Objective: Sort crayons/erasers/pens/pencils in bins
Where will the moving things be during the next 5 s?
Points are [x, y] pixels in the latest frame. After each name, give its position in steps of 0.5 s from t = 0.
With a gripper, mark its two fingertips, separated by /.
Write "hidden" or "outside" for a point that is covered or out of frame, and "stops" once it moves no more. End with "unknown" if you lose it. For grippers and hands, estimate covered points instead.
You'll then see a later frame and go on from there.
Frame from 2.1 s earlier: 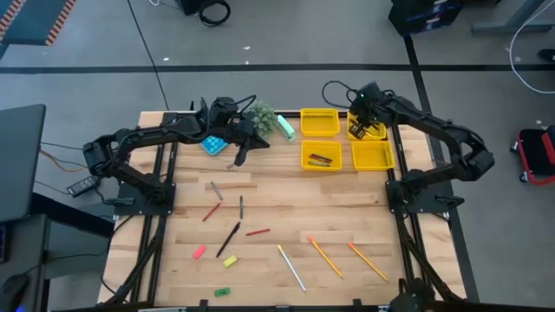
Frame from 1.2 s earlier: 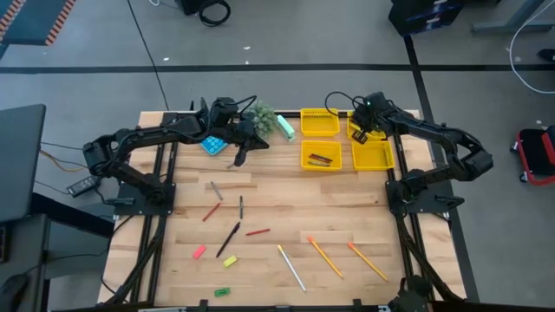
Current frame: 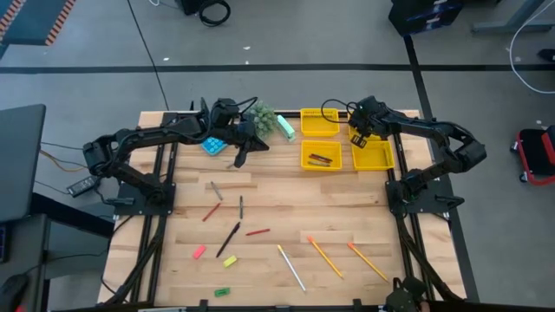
robot's left gripper: [269, 148]/[268, 149] [268, 147]/[268, 148] [267, 142]/[267, 144] [265, 152]/[264, 158] [262, 163]/[261, 173] [240, 166]/[243, 173] [233, 159]/[238, 166] [233, 159]/[237, 165] [233, 156]/[238, 162] stops
robot's right gripper: [361, 127]/[364, 124] [362, 121]/[366, 117] [334, 129]/[337, 125] [306, 163]/[307, 158] [298, 173]/[299, 167] [294, 177]/[294, 171] [295, 179]/[295, 173] [296, 180]/[295, 174] [296, 181]/[296, 176] [296, 183]/[296, 177] [295, 179]/[295, 173]

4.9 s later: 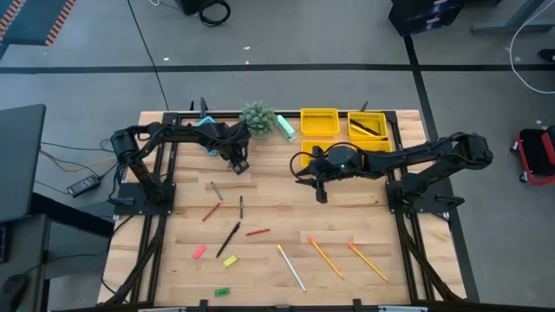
robot's left gripper: [235, 157]/[239, 162] [236, 160]/[239, 165] [237, 161]/[238, 163] [238, 159]/[239, 160] [262, 150]/[263, 152] [300, 149]/[300, 150] [318, 149]/[318, 151] [319, 156]/[319, 158] stops
robot's right gripper: [295, 181]/[295, 175] [295, 175]/[295, 170] [295, 175]/[295, 170] [297, 161]/[298, 155] [311, 156]/[312, 151] [339, 153]/[341, 148] [340, 157]/[342, 152] stops

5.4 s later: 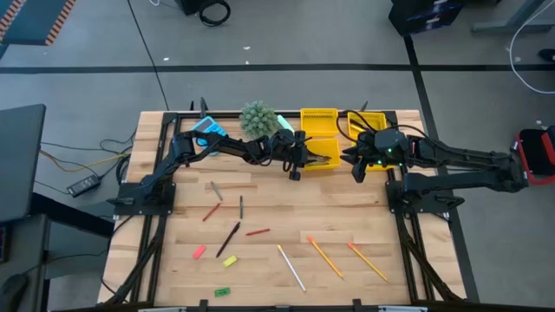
robot's left gripper: [317, 156]/[316, 160] [318, 153]/[318, 159] [316, 150]/[315, 156] [291, 143]/[291, 146] [282, 147]/[282, 149] [282, 148]/[282, 149] [282, 146]/[282, 148] [282, 144]/[283, 146] [285, 156]/[285, 158] [288, 174]/[288, 176] [289, 171]/[288, 174]
robot's right gripper: [340, 157]/[342, 152] [340, 160]/[342, 156] [345, 162]/[347, 157] [334, 167]/[335, 160] [332, 171]/[333, 162] [330, 174]/[332, 166] [329, 177]/[330, 169] [322, 177]/[325, 169] [320, 196]/[323, 189] [330, 220]/[335, 215] [339, 240]/[344, 233]

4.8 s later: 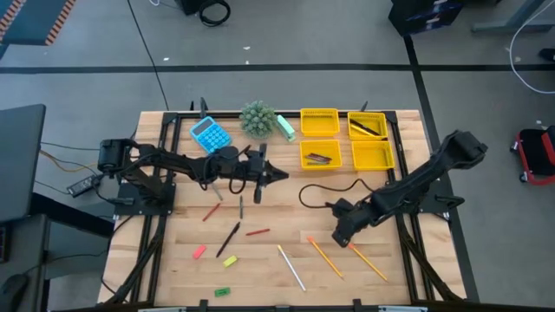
orange pencil with pink eraser: [368, 262] [371, 256] [373, 250] [374, 250] [374, 250] [374, 251] hidden hidden hidden hidden hidden
robot's left gripper: [288, 174]/[288, 176] [289, 168]/[288, 171] [288, 170]/[288, 175] [289, 169]/[288, 174] [289, 169]/[288, 174] [289, 169]/[288, 175] [288, 170]/[288, 175] [288, 171]/[288, 175] [288, 166]/[288, 171] [283, 144]/[284, 150] [280, 131]/[282, 138]
robot's right gripper: [337, 234]/[342, 227] [344, 249]/[349, 243] [347, 253]/[352, 246] [349, 248]/[353, 240] [354, 250]/[357, 242] [353, 246]/[354, 244] [352, 243]/[353, 241] [332, 212]/[333, 209] [316, 149]/[317, 147] [308, 114]/[309, 112] [304, 105]/[305, 103]

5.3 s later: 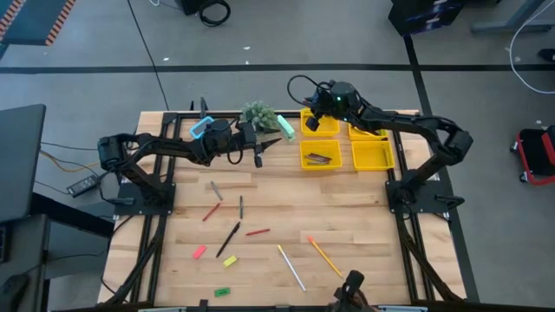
robot's right gripper: [304, 102]/[305, 100] [307, 105]/[308, 103] [310, 107]/[311, 106] [310, 108]/[311, 106] [309, 109]/[311, 106] [309, 109]/[311, 106] [309, 119]/[311, 116] [330, 106]/[332, 102] [338, 121]/[339, 117] [343, 121]/[344, 117] [341, 127]/[342, 123]

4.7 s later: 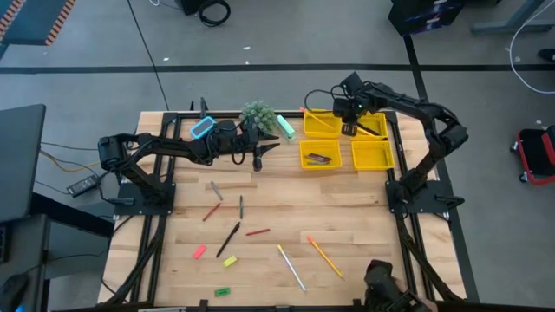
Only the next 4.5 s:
robot's left gripper: [279, 138]/[280, 144] [279, 138]/[280, 144] [279, 138]/[280, 144] [279, 138]/[280, 144] [279, 138]/[280, 144] [279, 138]/[280, 144] [279, 138]/[280, 144] [280, 140]/[280, 146] [268, 133]/[269, 139] [270, 180]/[269, 186]
robot's right gripper: [342, 121]/[343, 117] [341, 125]/[342, 121] [345, 128]/[346, 124] [342, 127]/[343, 123] [339, 124]/[341, 120] [339, 123]/[341, 119] [336, 118]/[339, 115] [313, 158]/[316, 154] [309, 188]/[312, 184] [301, 207]/[304, 204]

